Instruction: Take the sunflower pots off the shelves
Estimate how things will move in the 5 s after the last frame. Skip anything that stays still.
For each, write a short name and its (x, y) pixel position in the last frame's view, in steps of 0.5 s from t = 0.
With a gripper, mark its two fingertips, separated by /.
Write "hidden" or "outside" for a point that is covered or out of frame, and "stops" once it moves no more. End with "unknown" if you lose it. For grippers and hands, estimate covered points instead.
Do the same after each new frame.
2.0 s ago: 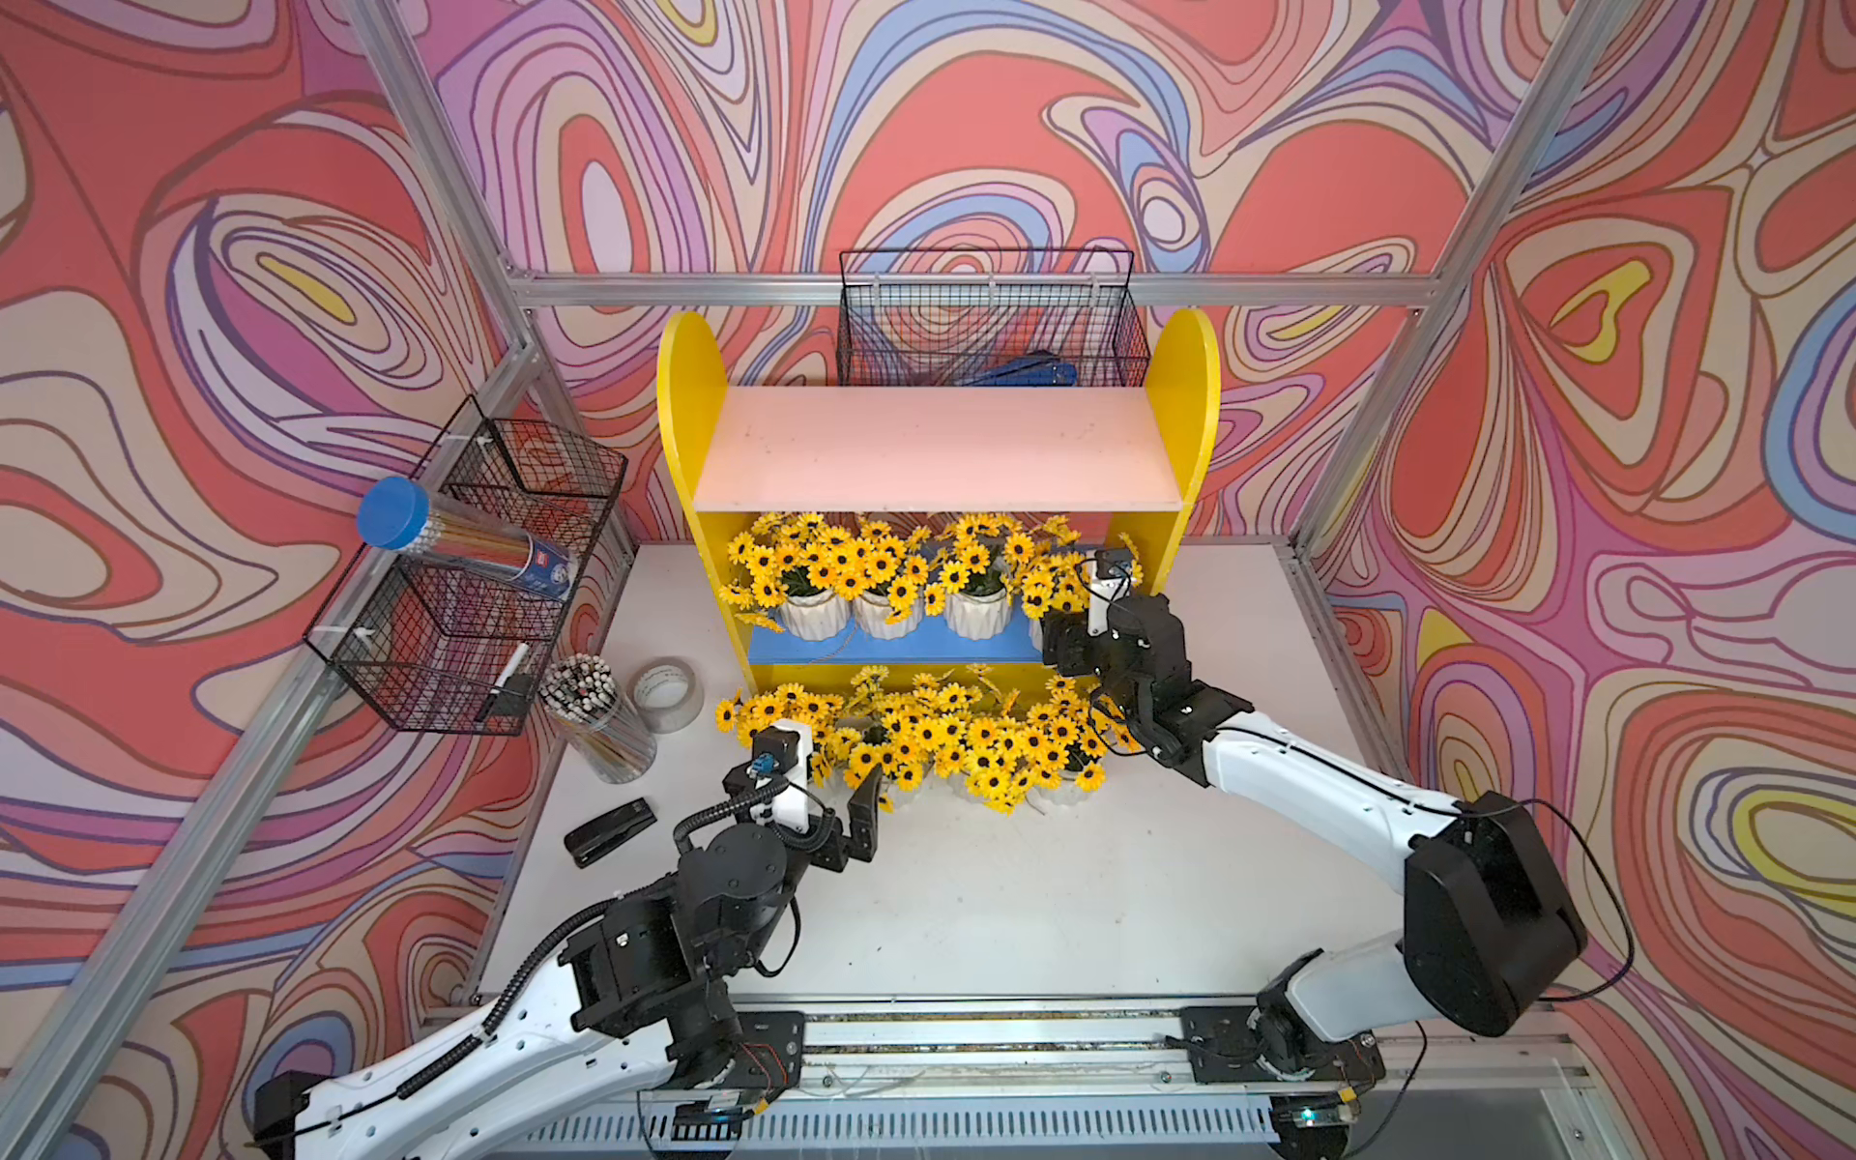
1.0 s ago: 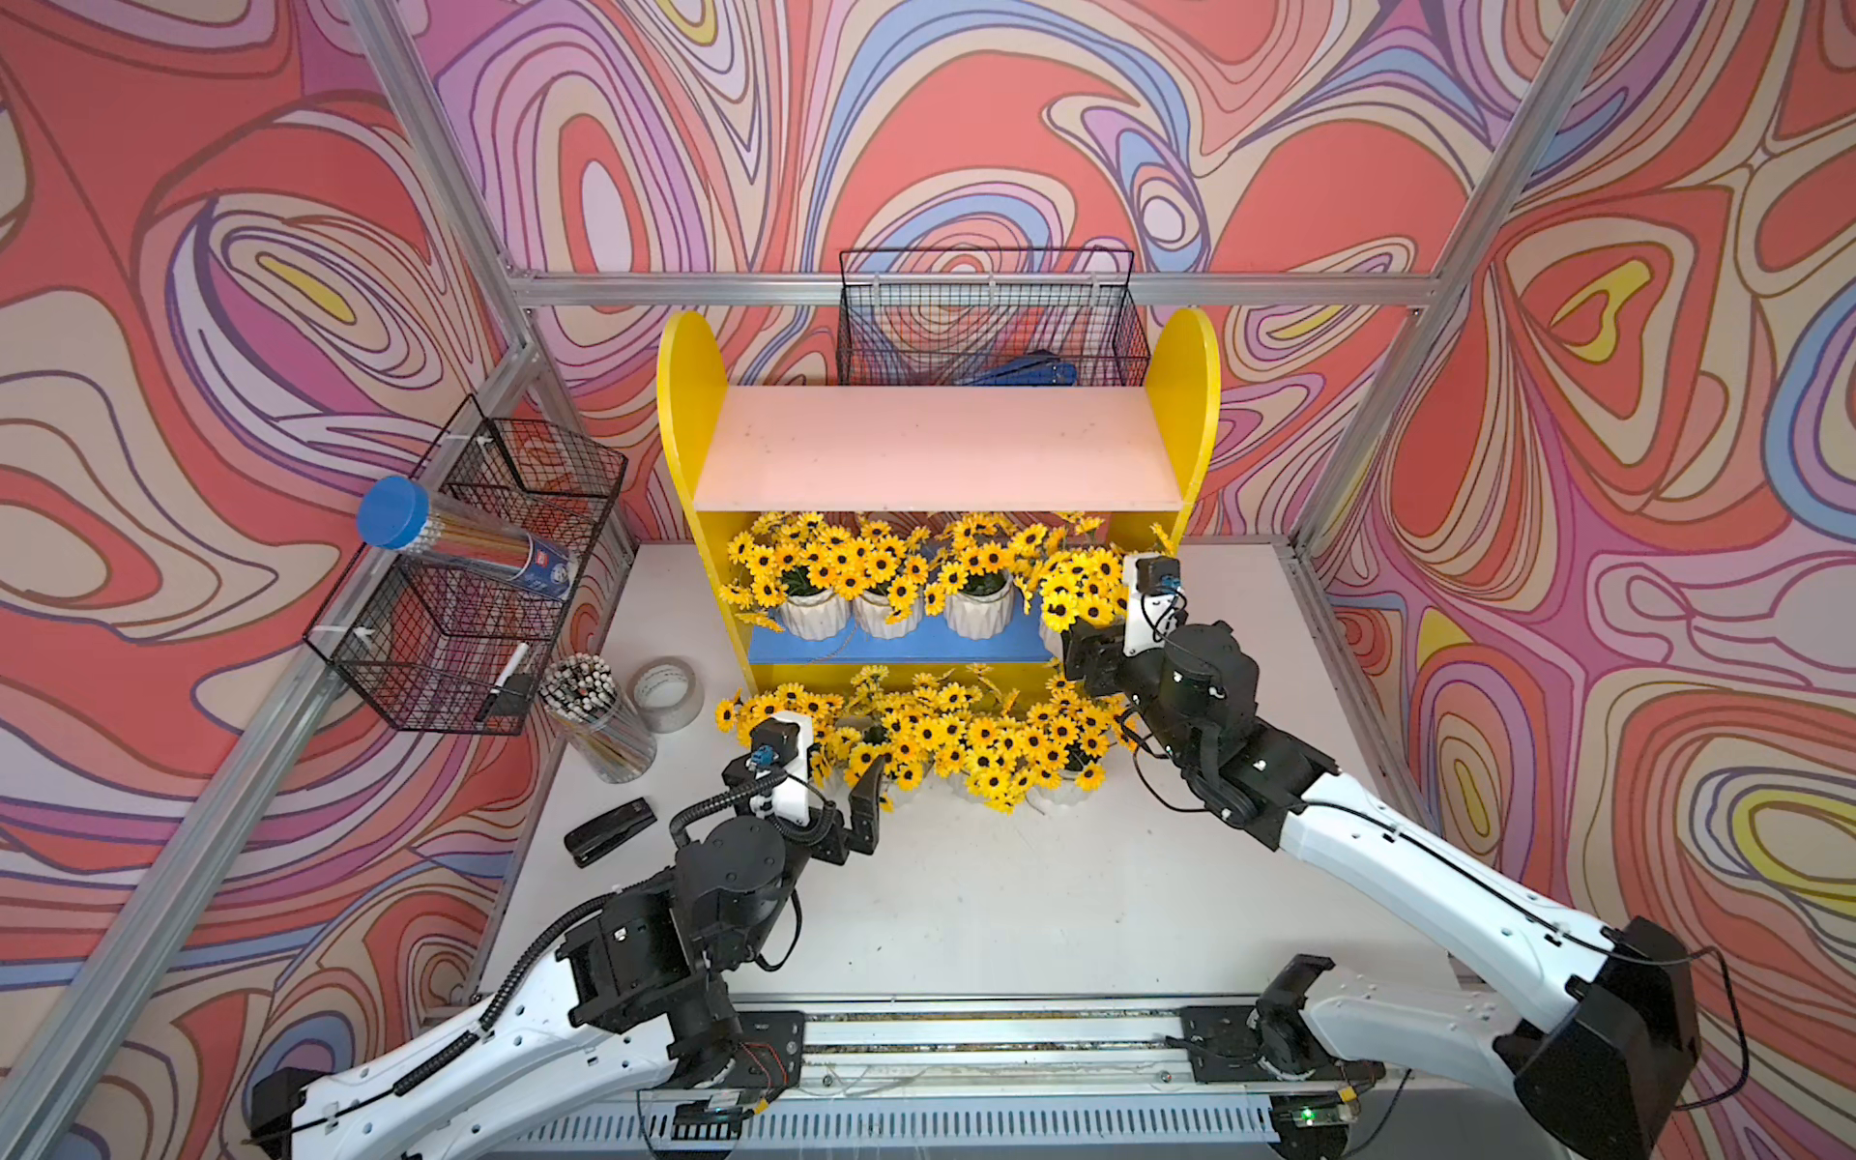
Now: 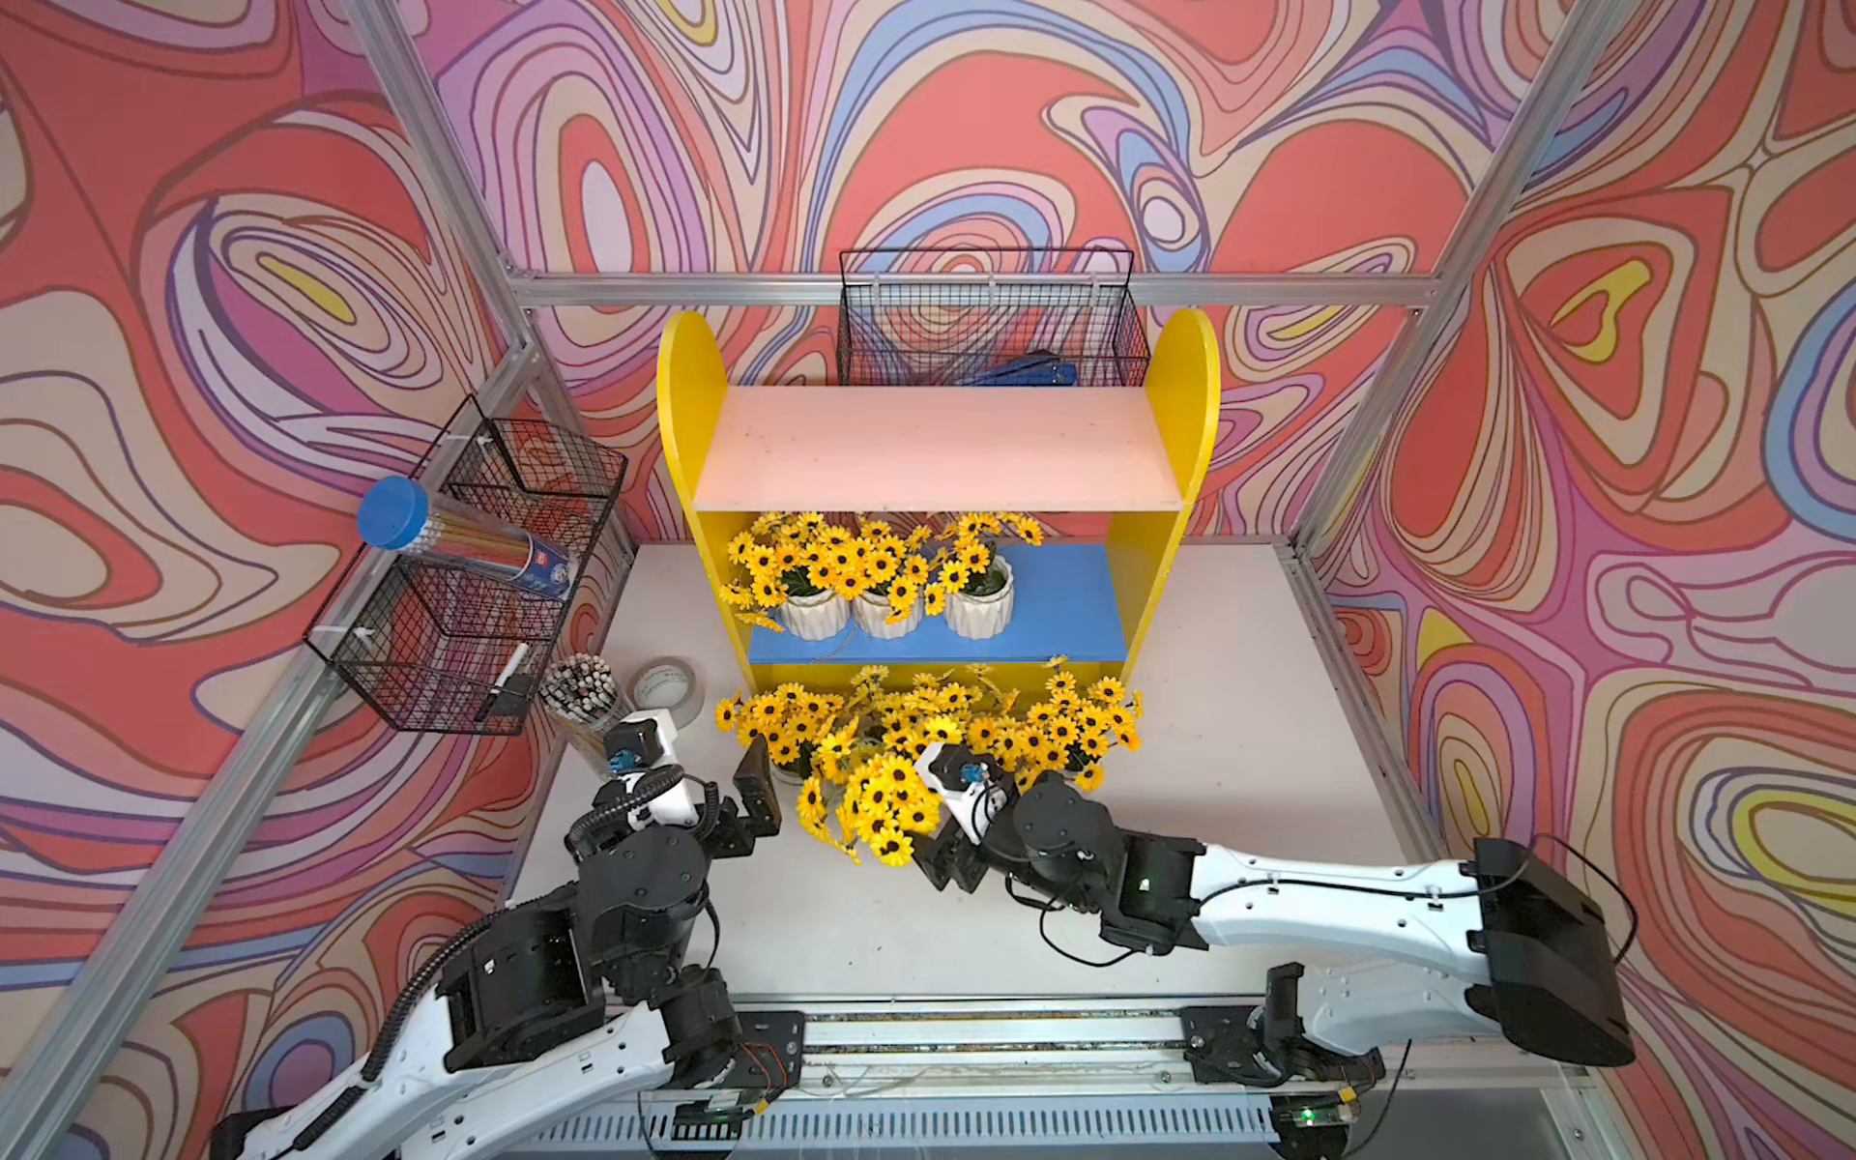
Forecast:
white sunflower pot: (890, 809) (828, 859) (784, 869) (769, 855) stops
robot's left gripper: (669, 746)/(765, 737) (669, 728)/(770, 726) (663, 728)/(765, 728) (657, 731)/(760, 731) (667, 734)/(768, 738) (723, 717)/(823, 733) (838, 728)/(919, 771) (820, 713)/(885, 728) (819, 718)/(870, 730) (802, 720)/(859, 733) (804, 722)/(860, 733)
robot's right gripper: (887, 824)/(929, 765) (836, 891)/(868, 831) (784, 884)/(817, 827) (773, 869)/(807, 814) (793, 886)/(835, 822) (841, 909)/(882, 844) (909, 825)/(972, 762) (983, 656)/(1053, 627) (953, 608)/(1016, 582) (947, 597)/(1008, 570) (934, 580)/(995, 554)

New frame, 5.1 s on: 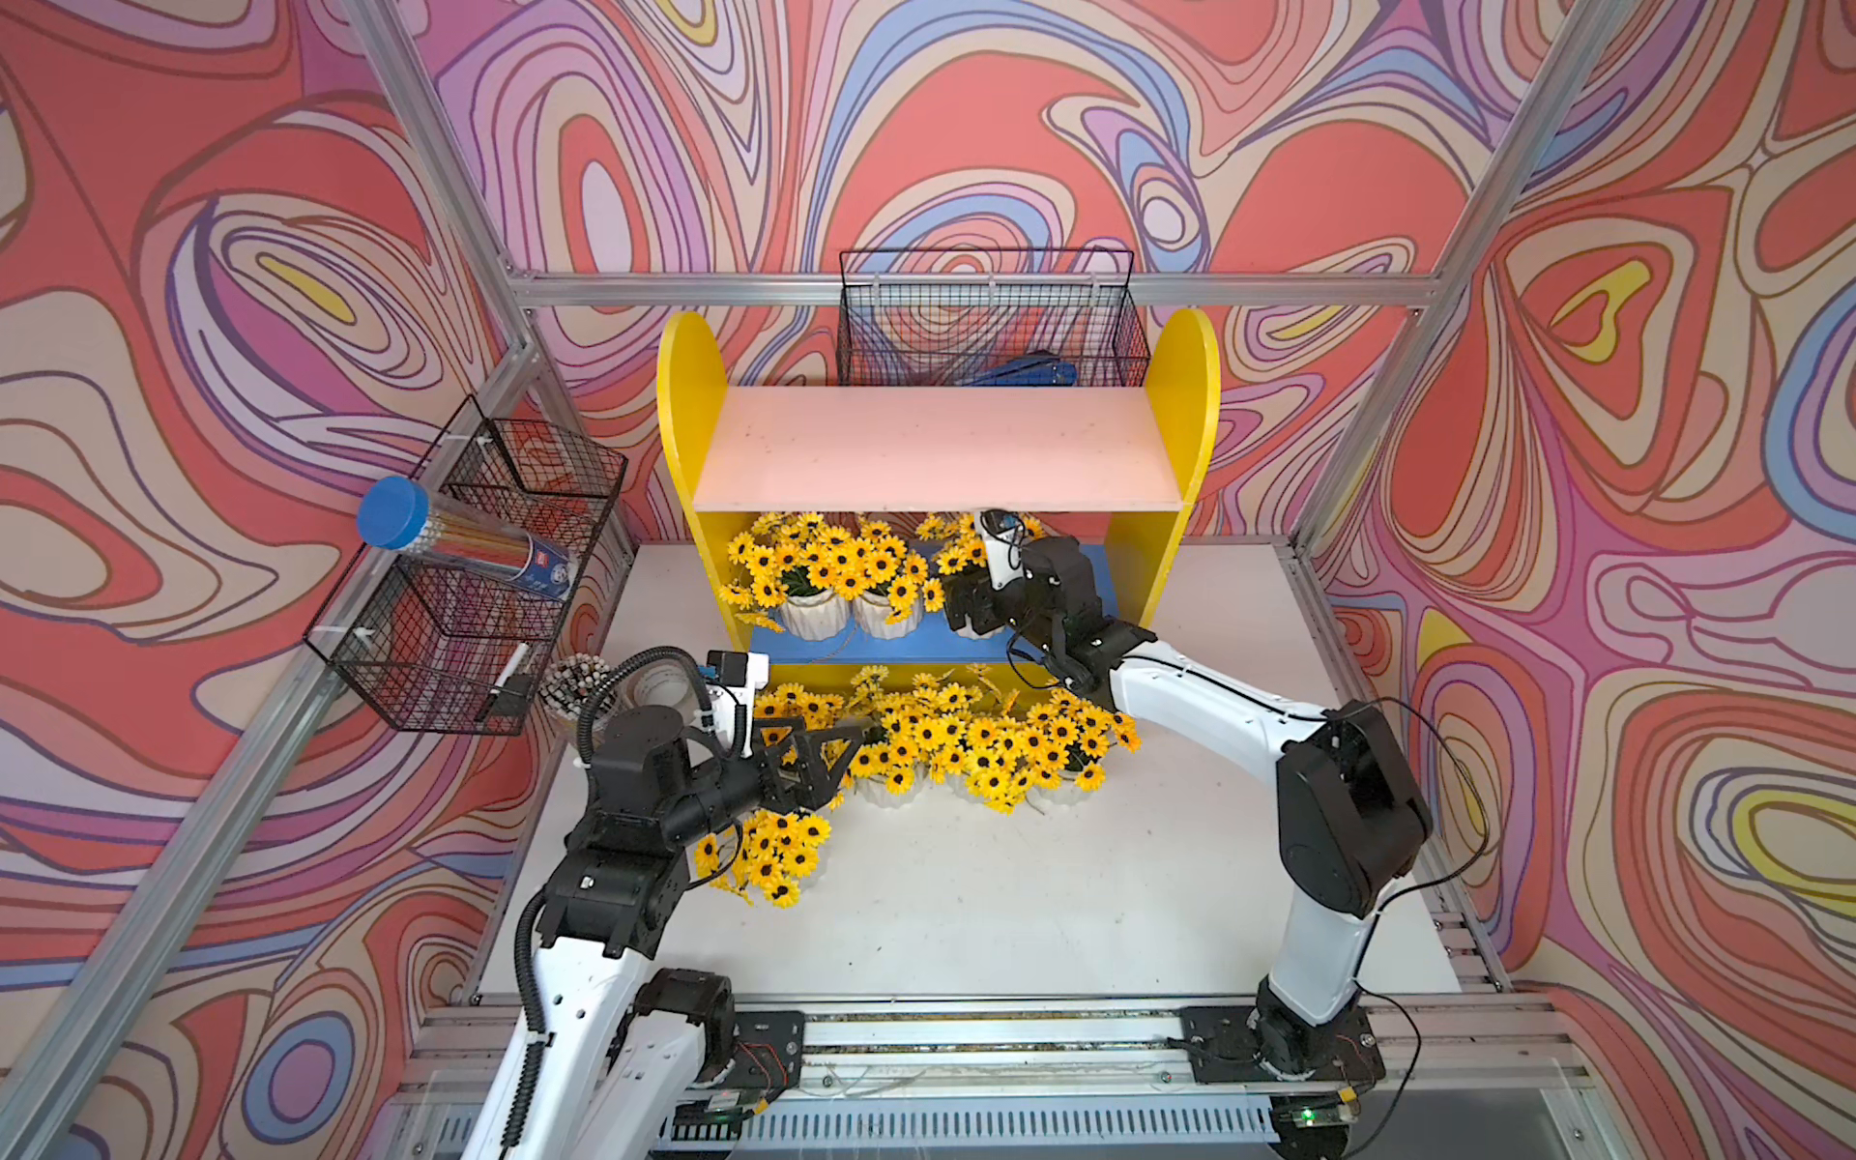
white sunflower pot: (977, 574) (977, 574) (977, 574) (977, 574) (979, 576) (981, 578) (983, 580) (1013, 598) (1014, 659) (973, 738) (919, 792)
robot's left gripper: (805, 723)/(861, 734) (806, 720)/(862, 731) (807, 721)/(862, 733) (807, 721)/(862, 733) (807, 721)/(862, 733) (807, 720)/(862, 733) (807, 720)/(862, 732) (806, 720)/(862, 731) (809, 730)/(860, 739) (801, 709)/(870, 741) (733, 727)/(816, 735)
robot's right gripper: (935, 578)/(995, 553) (943, 586)/(1006, 560) (957, 605)/(1019, 577) (946, 597)/(1007, 572) (943, 590)/(1003, 568) (941, 592)/(997, 569) (949, 603)/(1005, 578) (971, 602)/(1030, 575) (980, 668)/(1042, 628) (918, 853)/(963, 780) (877, 902)/(921, 837)

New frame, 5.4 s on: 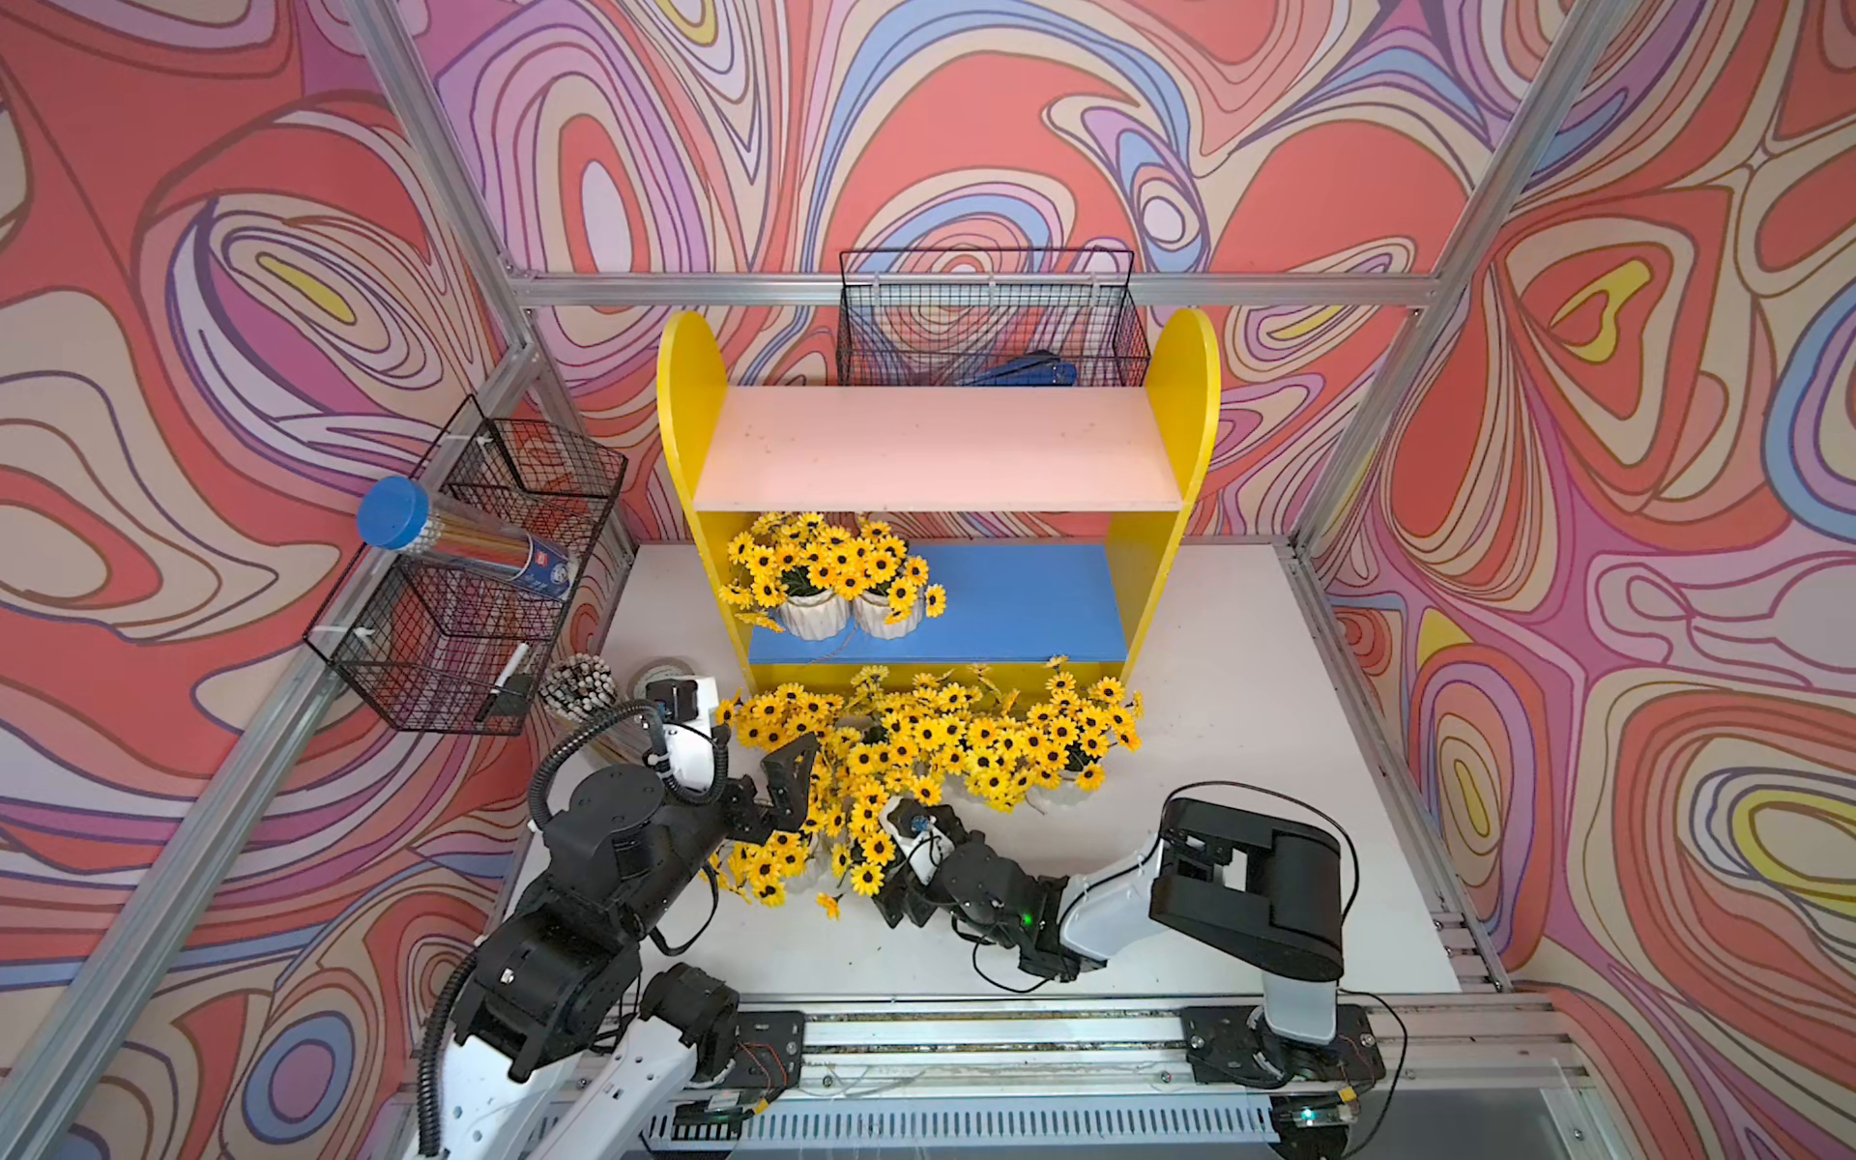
white sunflower pot: (876, 835) (873, 832) (873, 832) (875, 838) (877, 842) (881, 846) (885, 850) stops
robot's left gripper: (731, 729)/(814, 737) (731, 732)/(814, 740) (737, 734)/(818, 741) (742, 742)/(821, 749) (748, 745)/(825, 752) (753, 751)/(828, 761) (756, 750)/(831, 762) stops

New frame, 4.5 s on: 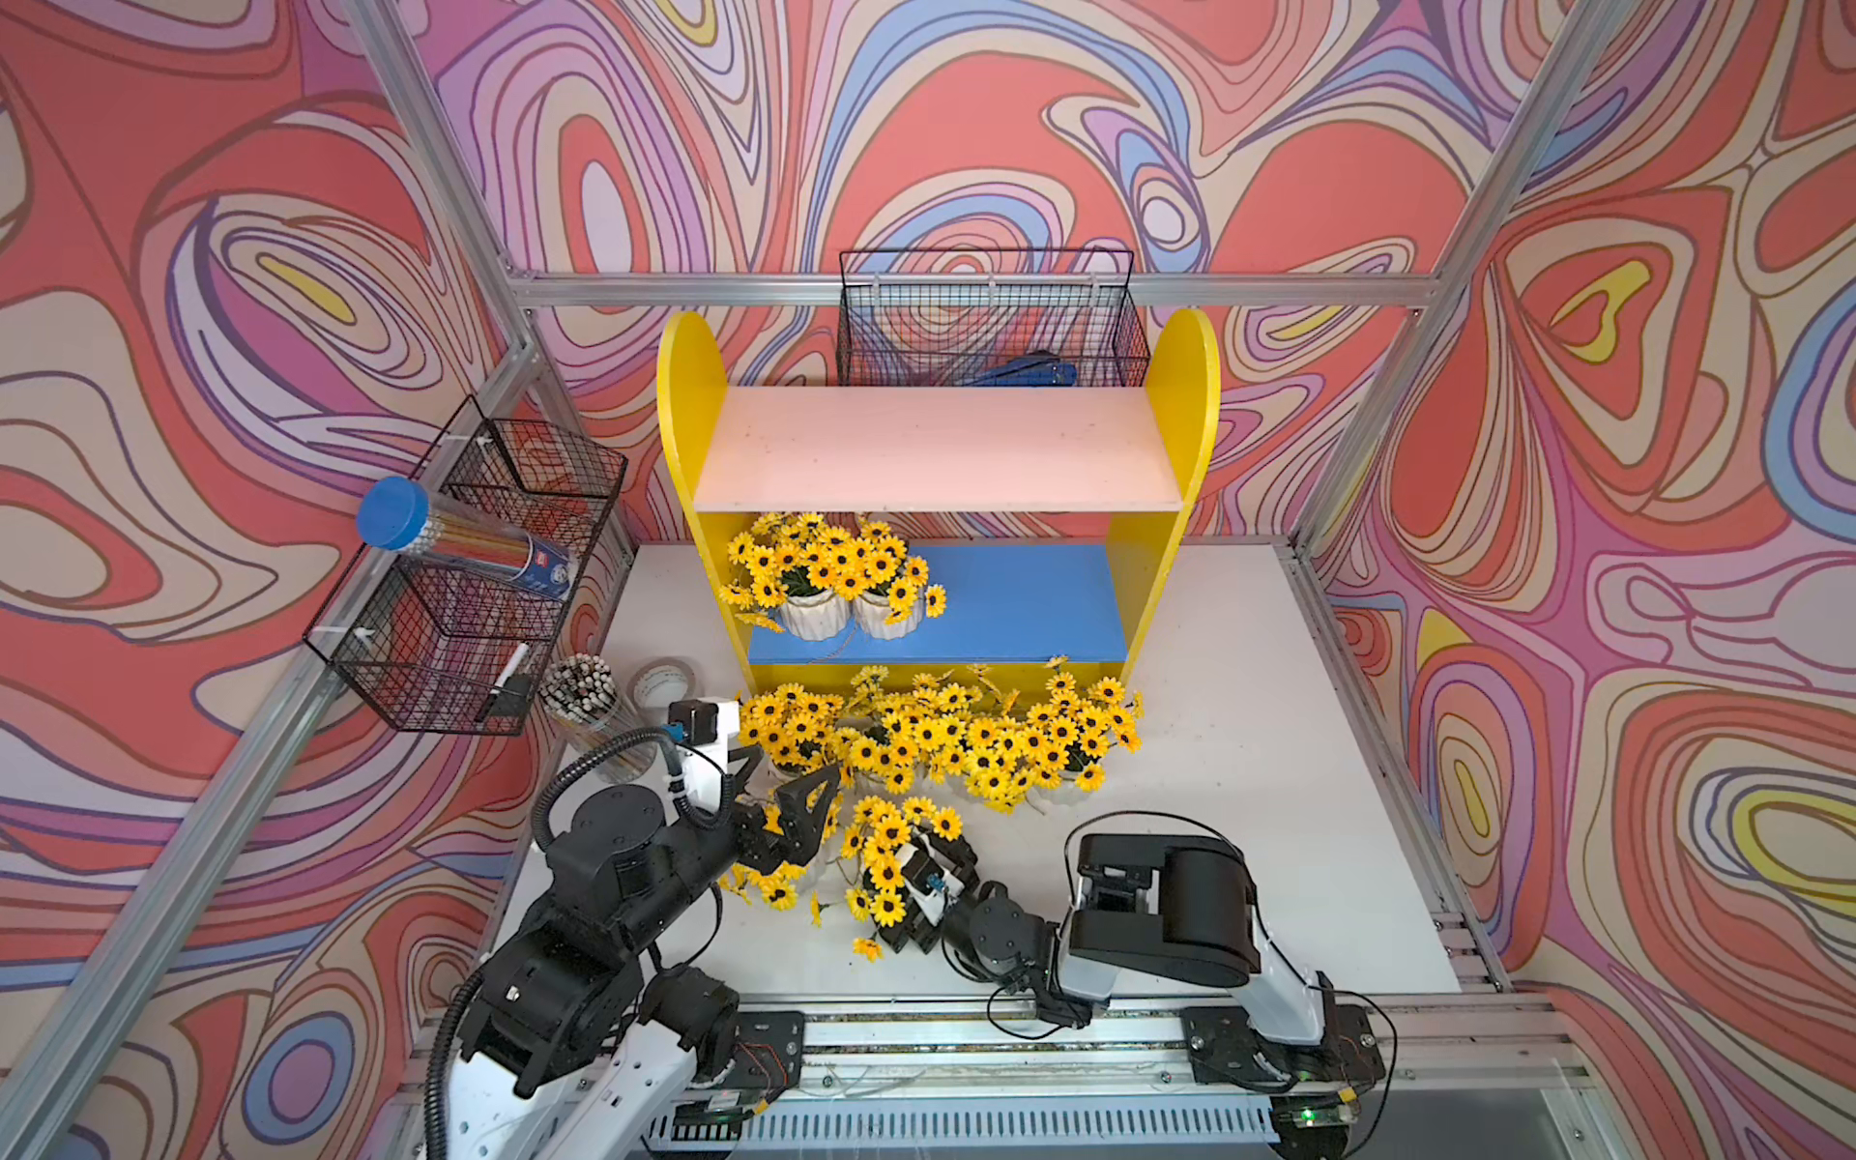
robot's left gripper: (764, 749)/(838, 769) (766, 750)/(840, 770) (773, 753)/(845, 774) (739, 747)/(820, 756) (707, 741)/(796, 743) (713, 739)/(800, 744) stops
robot's right gripper: (860, 891)/(910, 828) (857, 874)/(911, 813) (885, 924)/(934, 856) (900, 855)/(963, 790) (905, 692)/(970, 648) (881, 622)/(940, 587) (863, 612)/(919, 573) (853, 592)/(909, 553) stops

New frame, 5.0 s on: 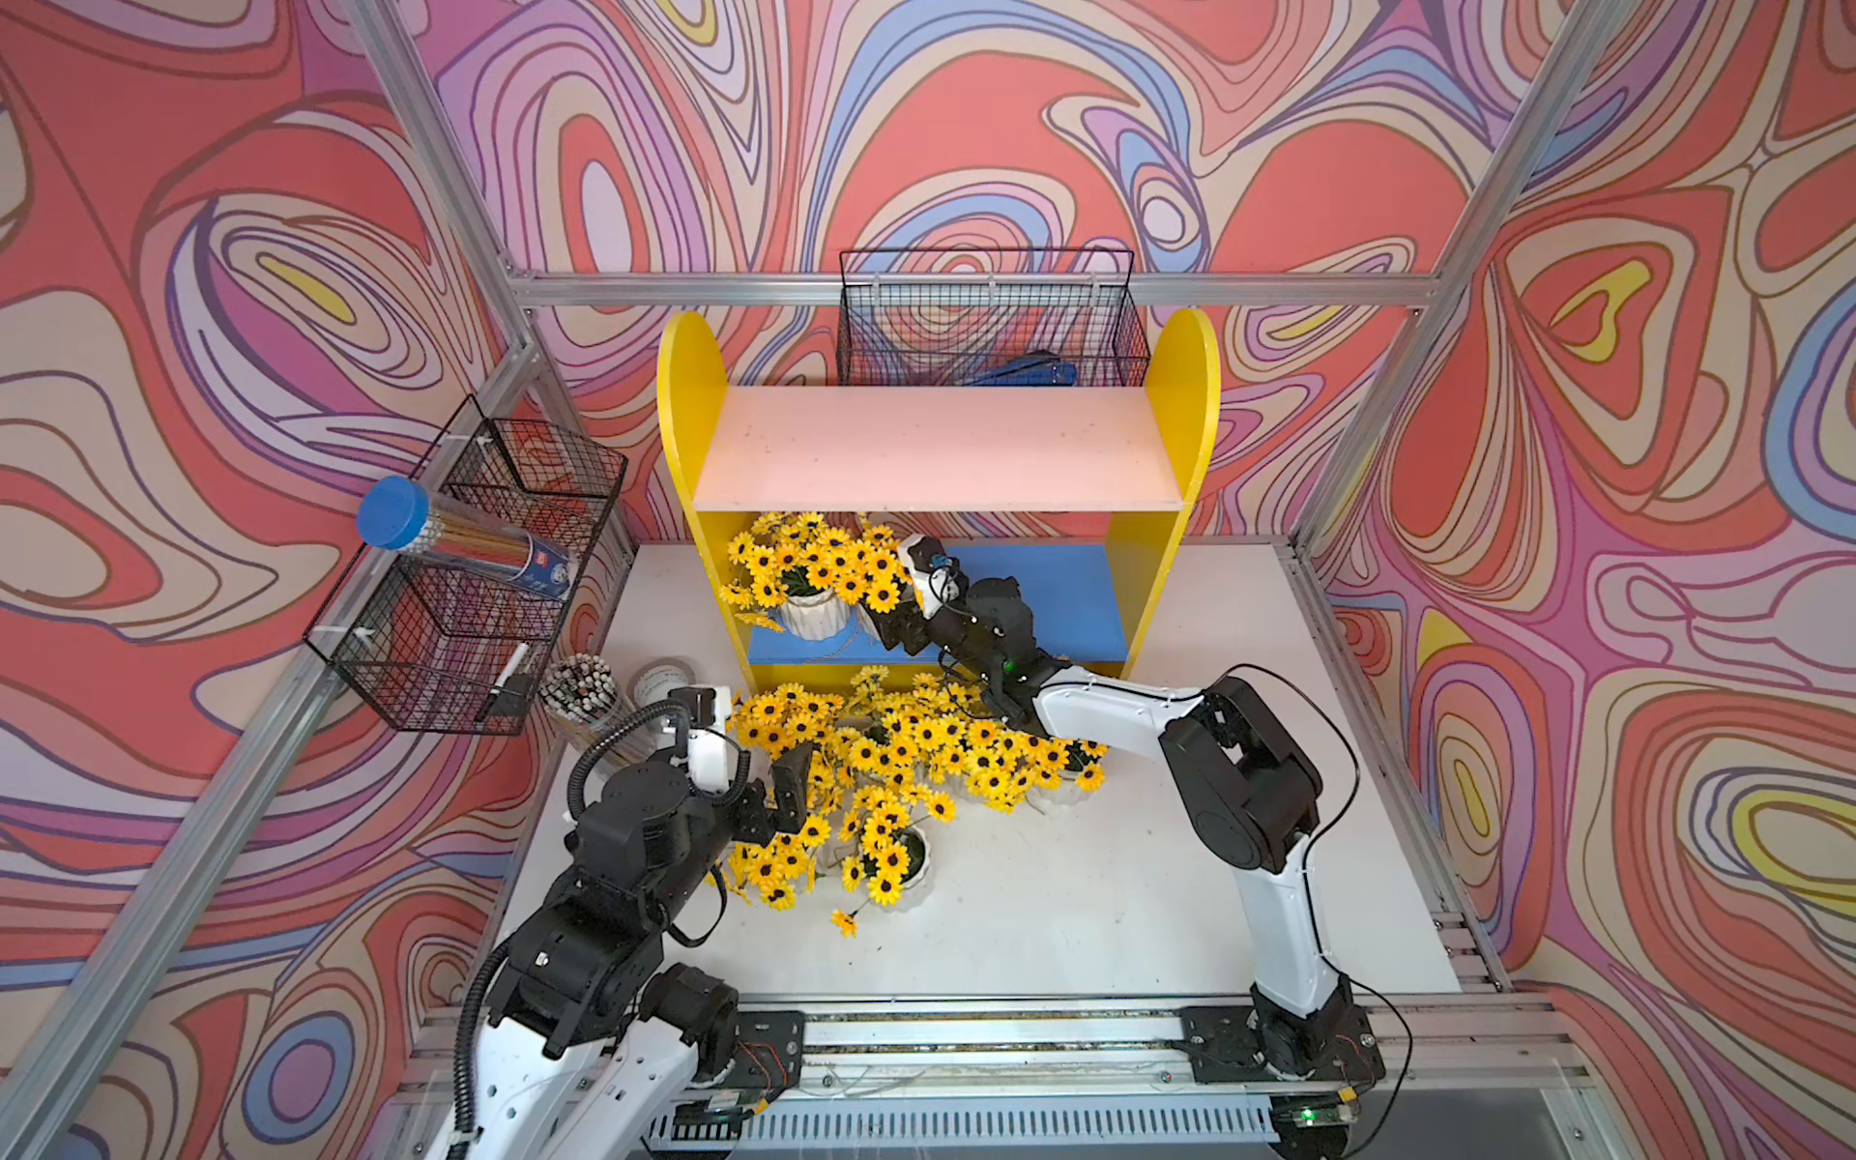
white sunflower pot: (882, 583) (896, 592) (919, 594) (940, 645) (962, 695) (987, 752) (1016, 816) (1020, 857) (980, 861) stops
robot's left gripper: (723, 737)/(809, 745) (744, 734)/(826, 747) (782, 729)/(858, 747) (797, 724)/(869, 743) (812, 727)/(880, 747) (814, 741)/(879, 760) (819, 756)/(882, 771) (824, 755)/(885, 766) stops
robot's right gripper: (860, 593)/(907, 558) (879, 601)/(927, 566) (899, 596)/(950, 560) (910, 598)/(962, 559) (919, 662)/(976, 610) (962, 762)/(1016, 703) (994, 827)/(1042, 767) (995, 882)/(1037, 825) (957, 876)/(1000, 828) stops

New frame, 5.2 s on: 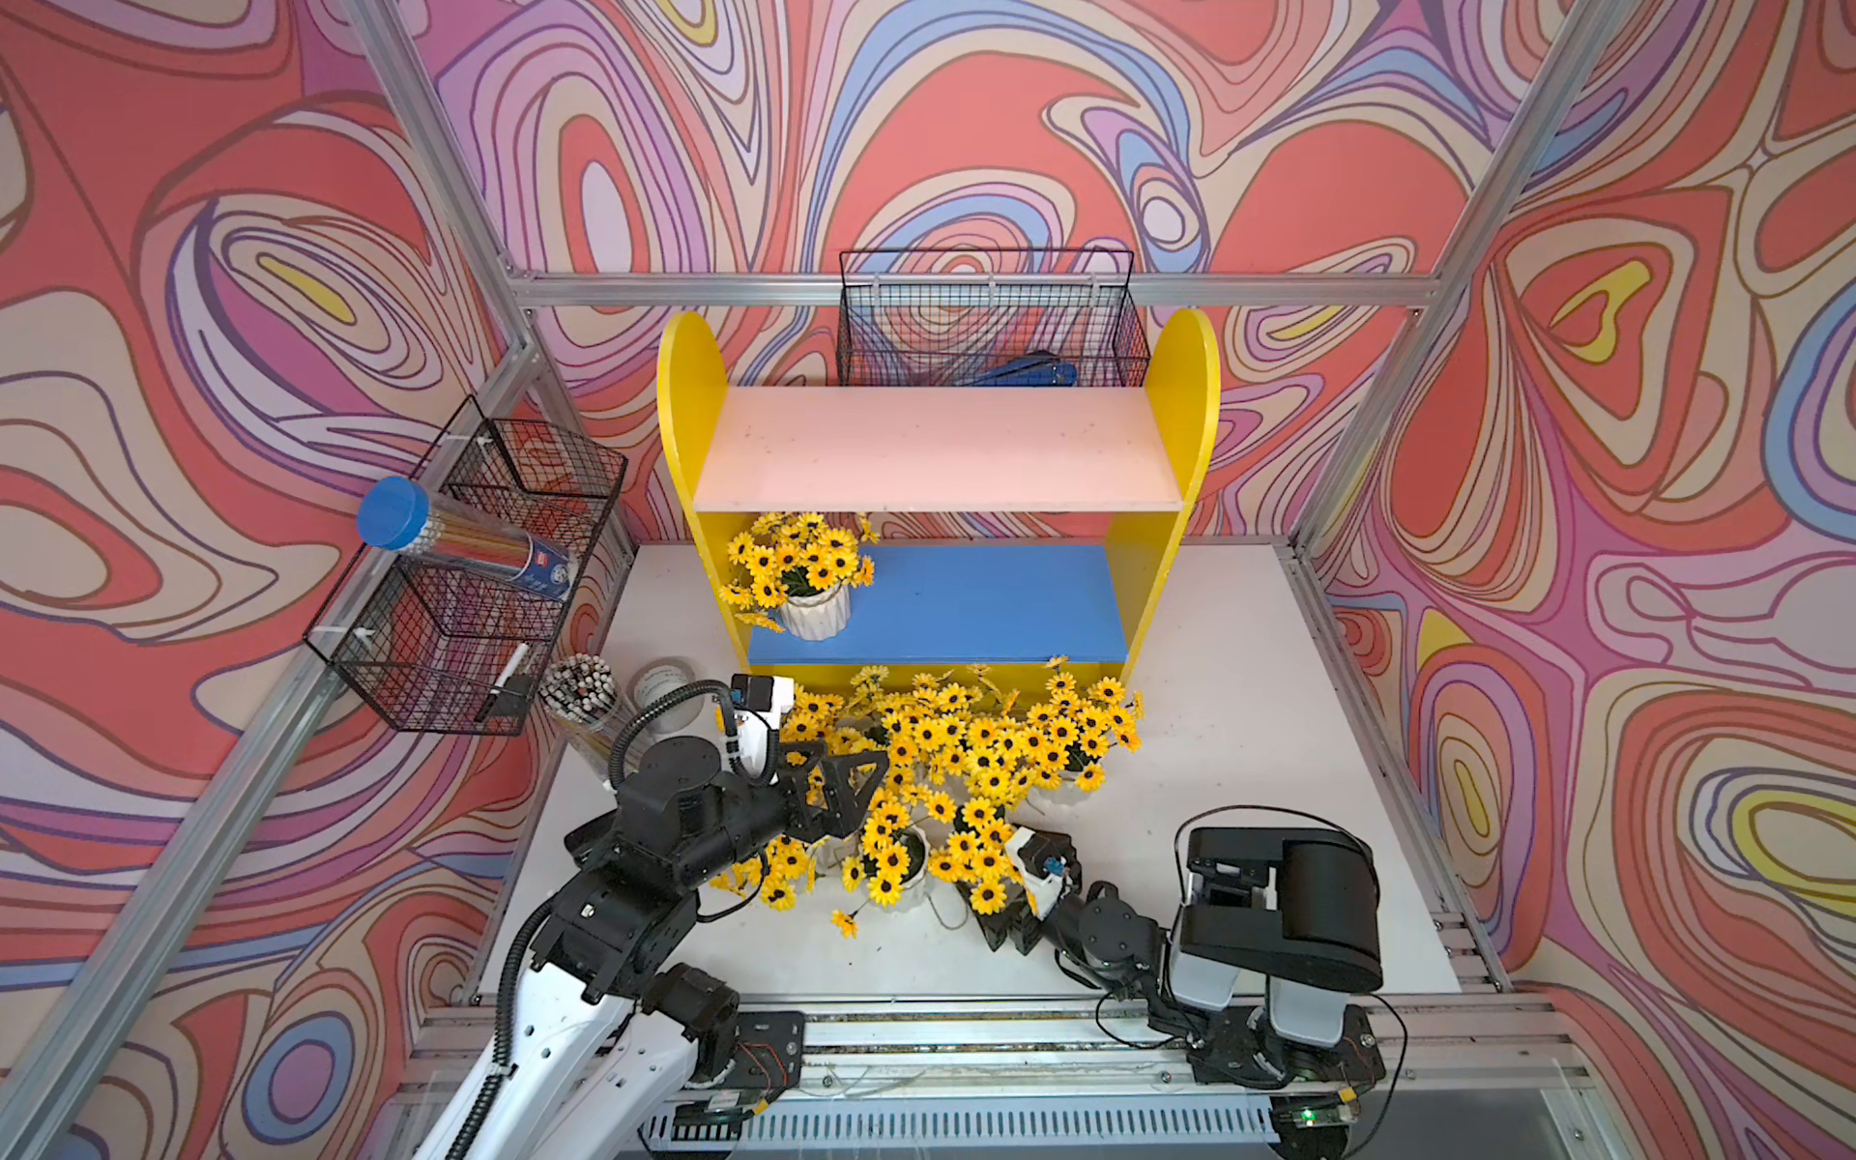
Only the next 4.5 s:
robot's left gripper: (826, 746)/(887, 758) (830, 747)/(890, 762) (817, 748)/(881, 760) (794, 748)/(864, 762) (766, 755)/(841, 771) (738, 758)/(820, 775) (724, 750)/(811, 764) (697, 742)/(784, 741) stops
robot's right gripper: (959, 885)/(1012, 830) (969, 899)/(1023, 841) (993, 898)/(1052, 848) (1019, 889)/(1082, 838) (1009, 854)/(1075, 792) (957, 743)/(1029, 690) (886, 682)/(951, 635) (829, 644)/(888, 602) (795, 623)/(852, 580) (785, 602)/(841, 563)

